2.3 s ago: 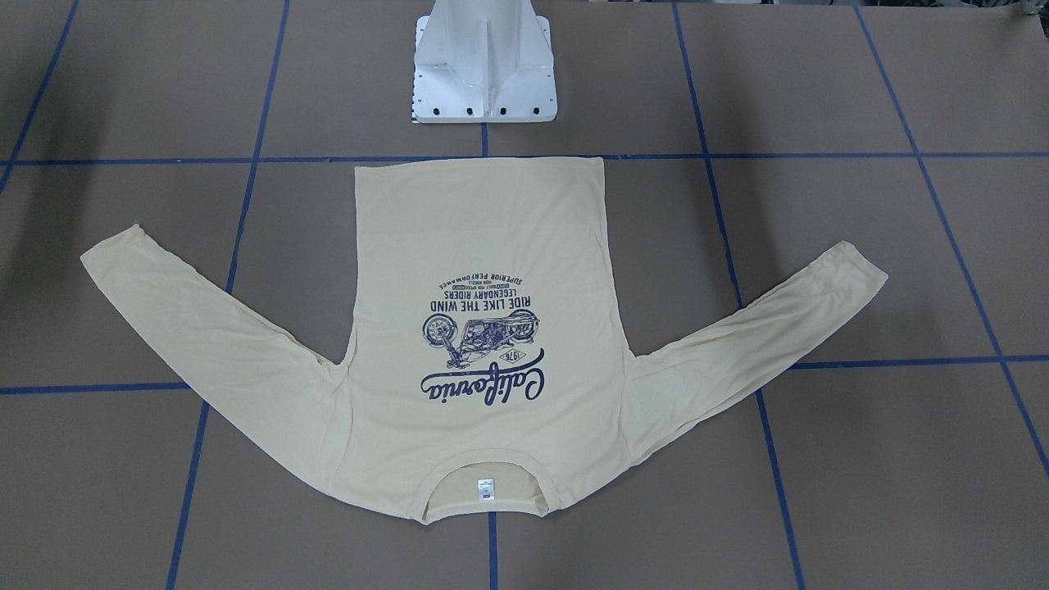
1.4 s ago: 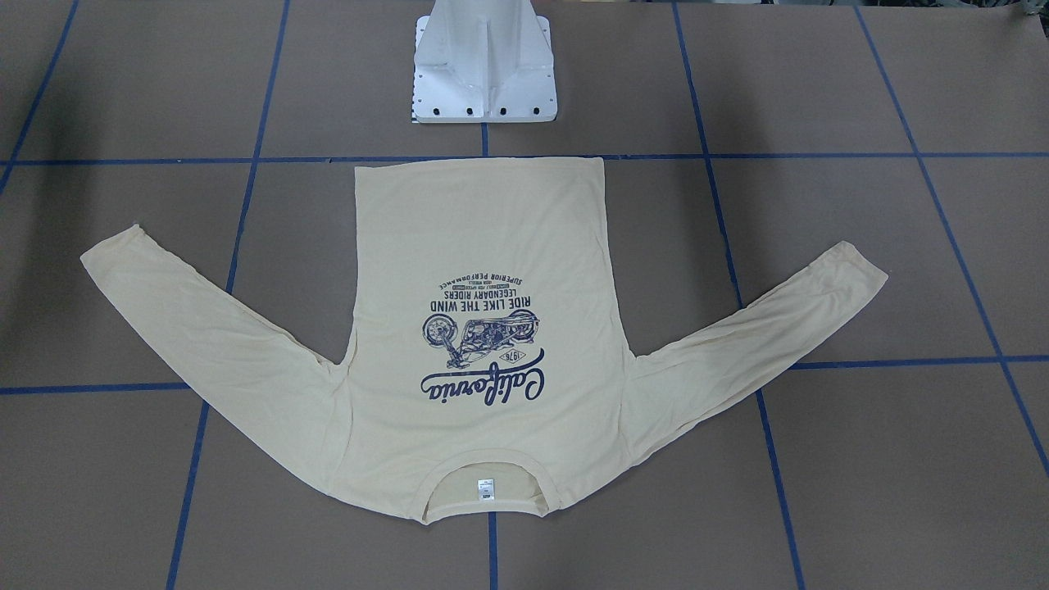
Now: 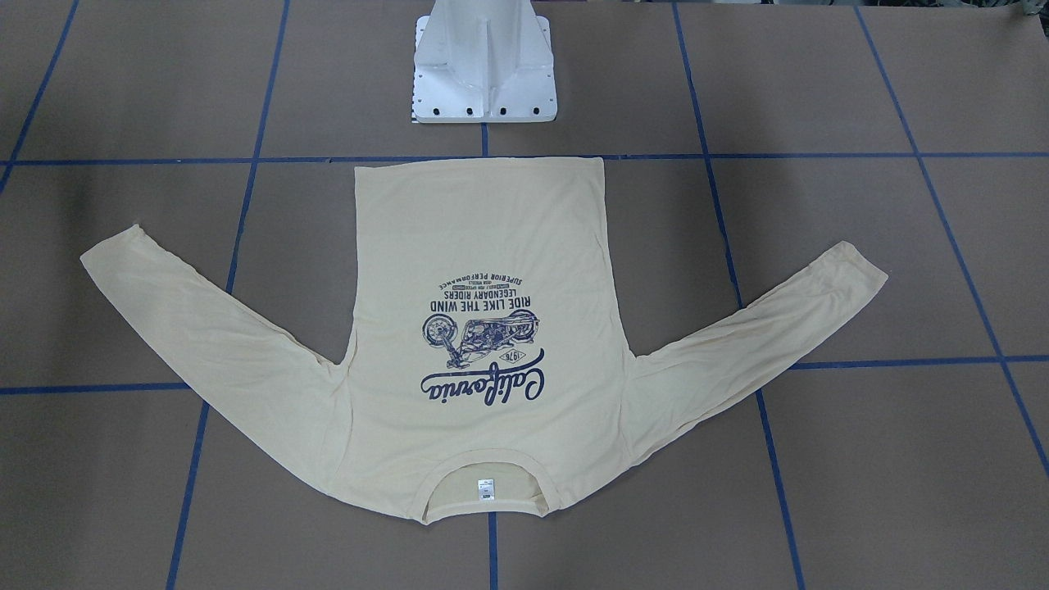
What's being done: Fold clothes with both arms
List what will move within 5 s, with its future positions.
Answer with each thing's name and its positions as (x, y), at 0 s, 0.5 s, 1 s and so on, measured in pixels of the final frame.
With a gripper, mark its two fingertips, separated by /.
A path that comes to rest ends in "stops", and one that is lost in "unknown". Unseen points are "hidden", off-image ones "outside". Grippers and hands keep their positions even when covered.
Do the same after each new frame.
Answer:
robot's right gripper: outside (81, 223)/(20, 229) (138, 232)/(83, 232) (156, 238)/(114, 237) (153, 233)/(116, 232) (148, 232)/(121, 231) (149, 233)/(125, 232) (144, 235)/(127, 234) (134, 236)/(131, 236) (137, 233)/(135, 233) (140, 245)/(138, 246)

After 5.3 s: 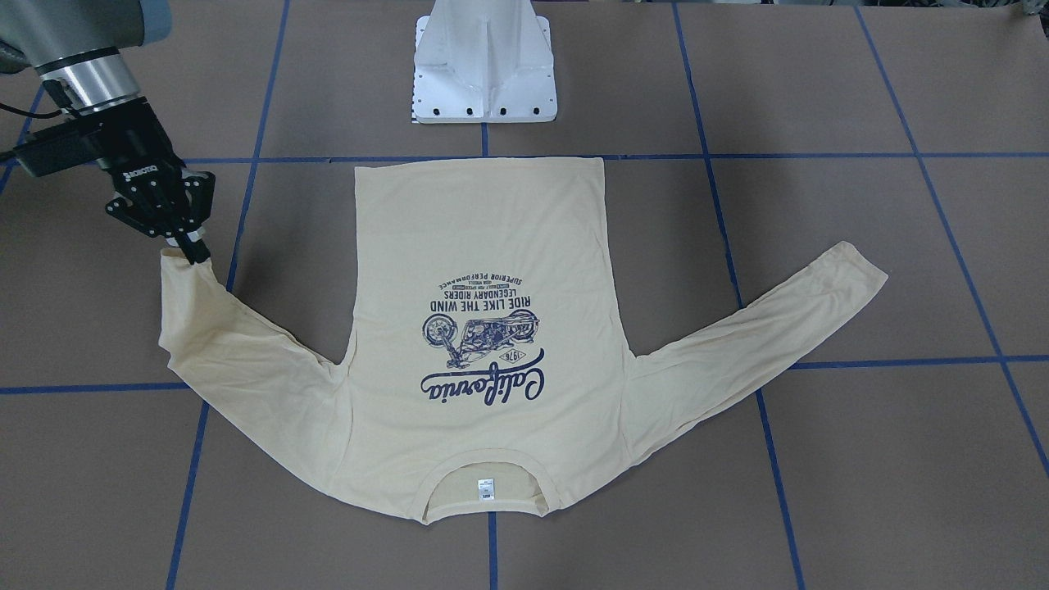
cream long-sleeve printed shirt: (487, 346) (502, 346) (516, 346) stops
robot's left gripper: outside outside outside outside outside outside outside/(1026, 188) (993, 241)/(929, 215) (953, 264)/(895, 245) (931, 273)/(882, 259) (905, 277)/(870, 268)
robot's right gripper: (199, 262)/(198, 262) (368, 273)/(366, 273) (514, 306)/(511, 306) (620, 313)/(618, 313) (660, 318)/(623, 314) (668, 312)/(596, 300) (512, 299)/(437, 291) (273, 244)/(191, 252) (71, 230)/outside (5, 212)/outside outside

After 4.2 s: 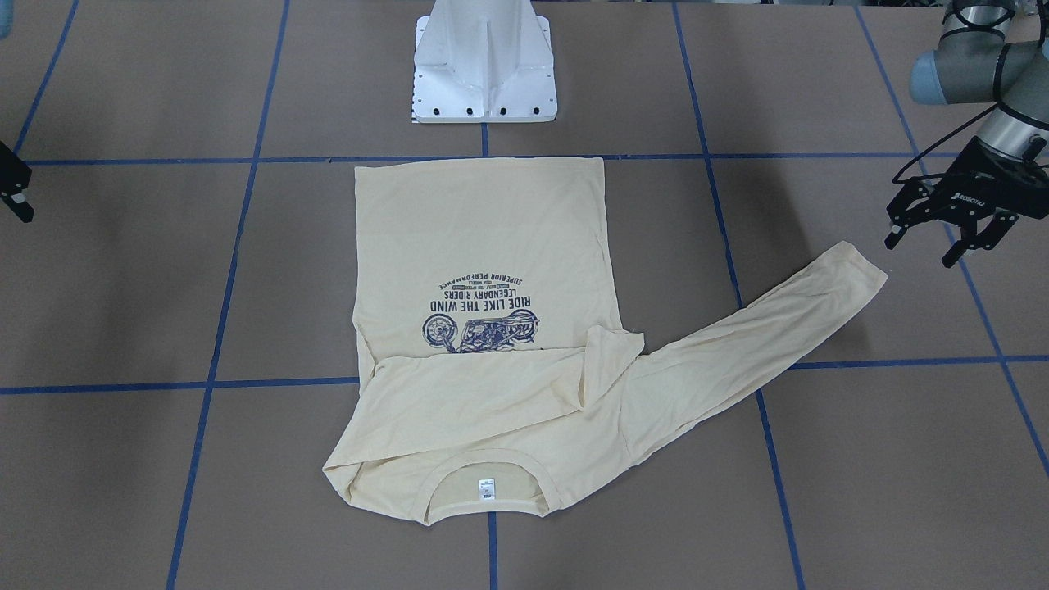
cream long-sleeve printed shirt: (524, 346) (524, 346) (524, 346) (524, 346) (524, 346) (524, 346) (523, 346) (518, 346) (508, 347) (500, 347) (495, 346)
robot's left gripper: (942, 268)/(888, 251) (917, 274)/(873, 263) (904, 278)/(869, 270) (899, 282)/(872, 276) (891, 284)/(866, 277) (881, 281)/(868, 278) (867, 271)/(867, 270) (833, 261)/(832, 260) (705, 278)/(704, 278) (549, 332)/(548, 332) (418, 348)/(417, 348)
robot's right gripper: (21, 217)/outside (2, 212)/outside outside outside outside outside stops

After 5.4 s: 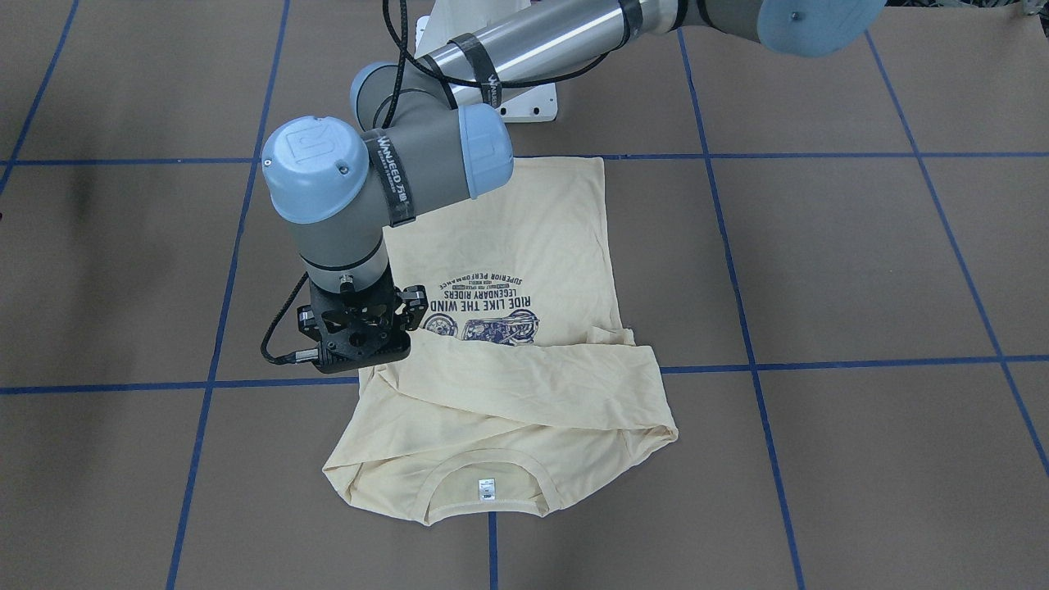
robot's left gripper: (392, 343)/(360, 349) (412, 338)/(342, 339) (529, 301)/(464, 288) (659, 225)/(599, 207) (657, 180)/(605, 168) (624, 158)/(587, 152) (603, 162)/(582, 158) stops
robot's right gripper: outside (17, 226)/outside (161, 213)/(93, 223) (294, 174)/(237, 180) (344, 158)/(289, 161) (359, 155)/(303, 158) stops

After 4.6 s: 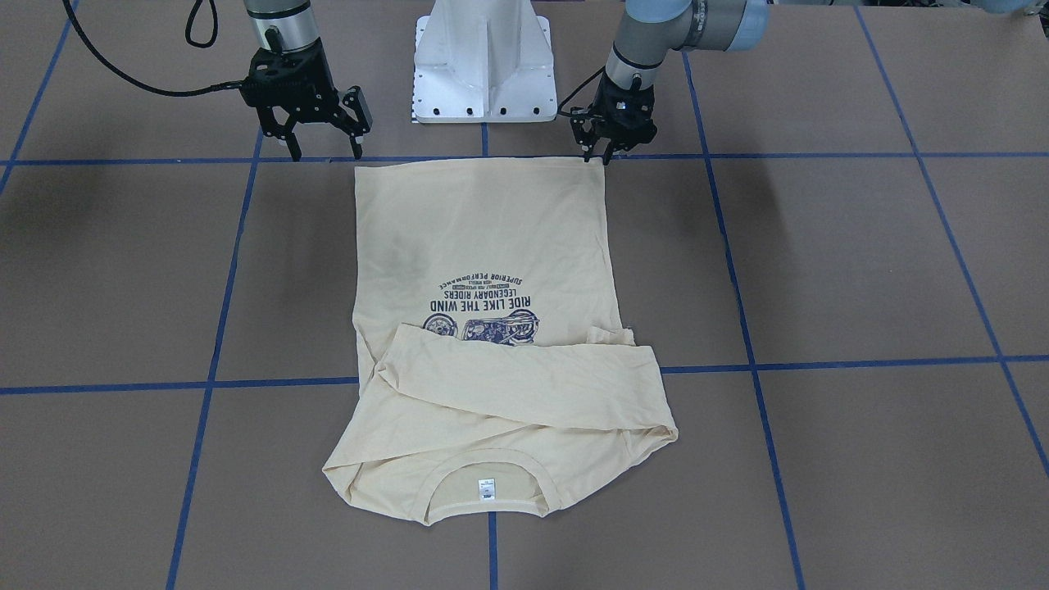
cream long-sleeve printed shirt: (490, 346) (490, 346) (490, 346) (490, 346) (490, 346) (490, 346) (490, 346) (490, 346) (490, 346) (490, 346) (490, 309)
robot's left gripper: (604, 162)/(587, 160) (604, 164)/(587, 162) (602, 165)/(590, 163) (592, 158)/(591, 158) (589, 155)/(588, 155) (588, 154)/(587, 154) stops
robot's right gripper: (357, 158)/(302, 160) (357, 158)/(302, 160) (357, 158)/(301, 160) (358, 163)/(302, 165) (374, 183)/(332, 182) (370, 184)/(350, 184) (368, 185)/(348, 184) (369, 182)/(350, 182) (368, 180)/(350, 179) (360, 179)/(359, 179) (363, 164)/(363, 164)

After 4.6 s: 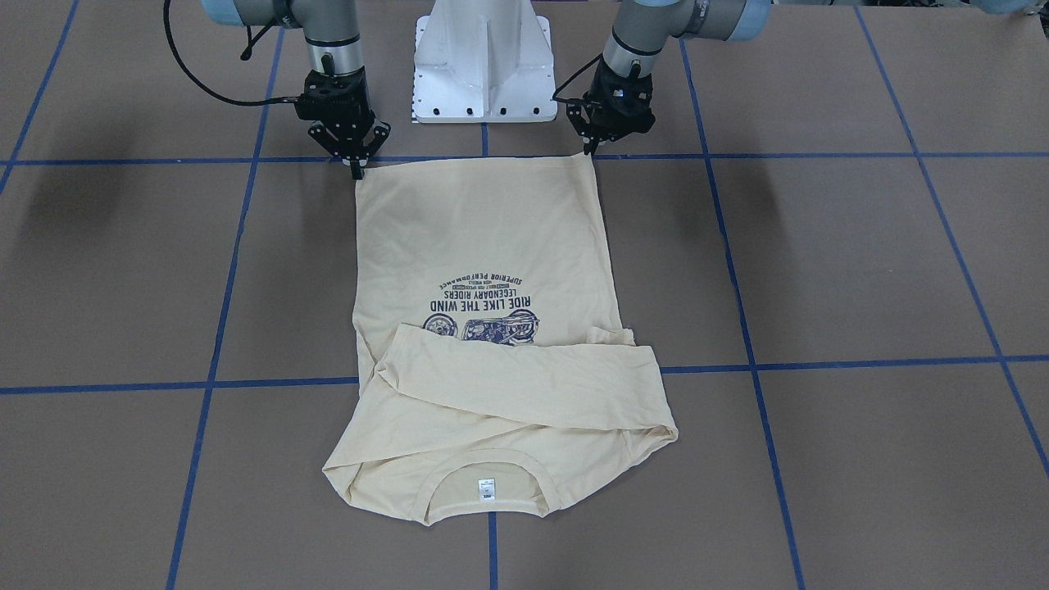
cream long-sleeve printed shirt: (490, 346) (490, 297) (489, 248) (488, 200) (493, 231) (498, 262) (499, 272) (499, 278) stops
robot's left gripper: (588, 153)/(588, 153) (585, 138)/(584, 137) (587, 39)/(586, 39) (583, 6)/(582, 6) (591, 98)/(590, 98) (616, 143)/(615, 143) (625, 191)/(624, 191) (641, 260)/(640, 260) (647, 297)/(646, 297) (651, 310)/(649, 310) (689, 296)/(637, 293)
robot's right gripper: (360, 178)/(359, 178) (362, 153)/(361, 153) (355, 68)/(354, 68) (352, 41)/(352, 42) (372, 134)/(371, 134) (352, 182)/(351, 182) (360, 218)/(359, 218) (365, 267)/(365, 267) (359, 307)/(359, 307) (361, 328)/(358, 327) (384, 322)/(334, 315)

